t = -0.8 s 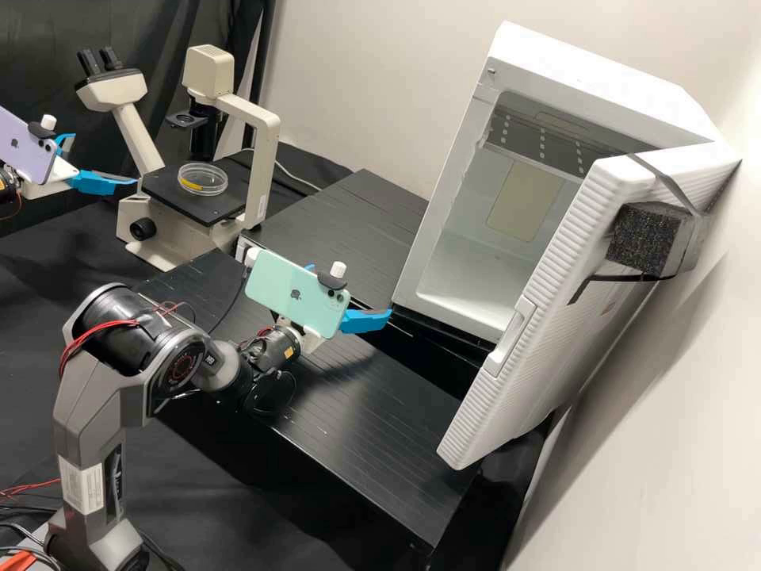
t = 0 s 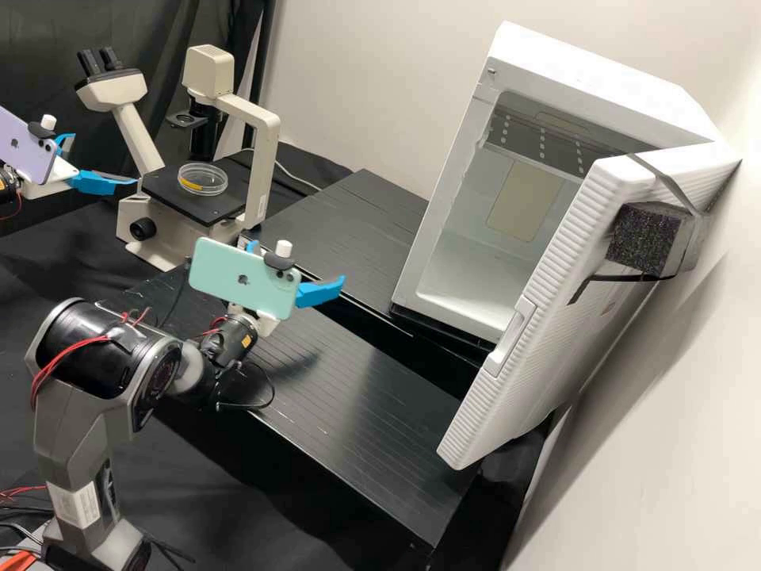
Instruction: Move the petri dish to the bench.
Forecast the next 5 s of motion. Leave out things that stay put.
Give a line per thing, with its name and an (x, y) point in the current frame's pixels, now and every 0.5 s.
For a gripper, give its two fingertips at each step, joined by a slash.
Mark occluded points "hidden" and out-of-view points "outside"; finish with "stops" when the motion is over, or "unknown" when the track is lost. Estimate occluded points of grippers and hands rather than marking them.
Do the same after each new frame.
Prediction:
robot's right gripper: (341, 281)/(243, 242) (283, 199)/(171, 176) (250, 171)/(140, 152) (239, 167)/(136, 154) (233, 176)/(135, 153) (238, 179)/(145, 162) (240, 189)/(150, 166) (229, 189)/(167, 174) stops

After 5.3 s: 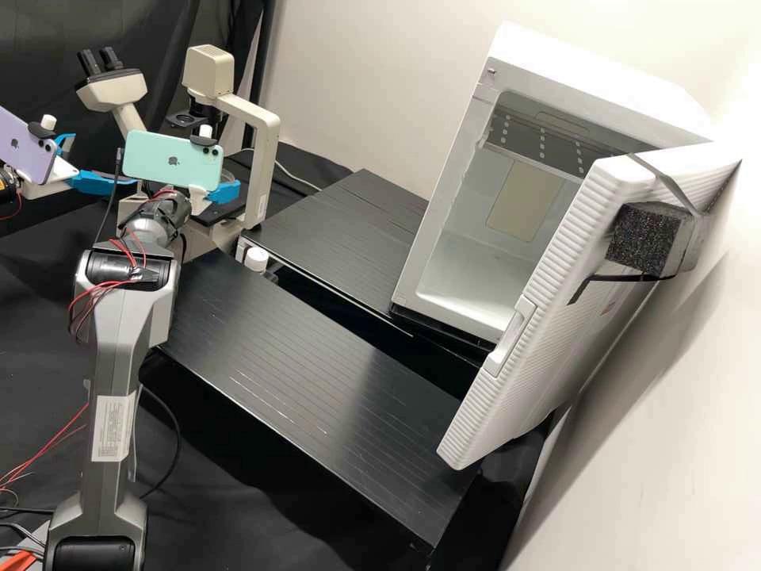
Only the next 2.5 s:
clear petri dish with yellow label: (210, 181) (233, 194) (286, 250) (314, 313) (321, 335) (320, 338)
robot's right gripper: (240, 181)/(174, 164) (256, 194)/(185, 180) (313, 258)/(247, 231) (347, 329)/(286, 294) (347, 348)/(287, 312) (352, 362)/(266, 311)

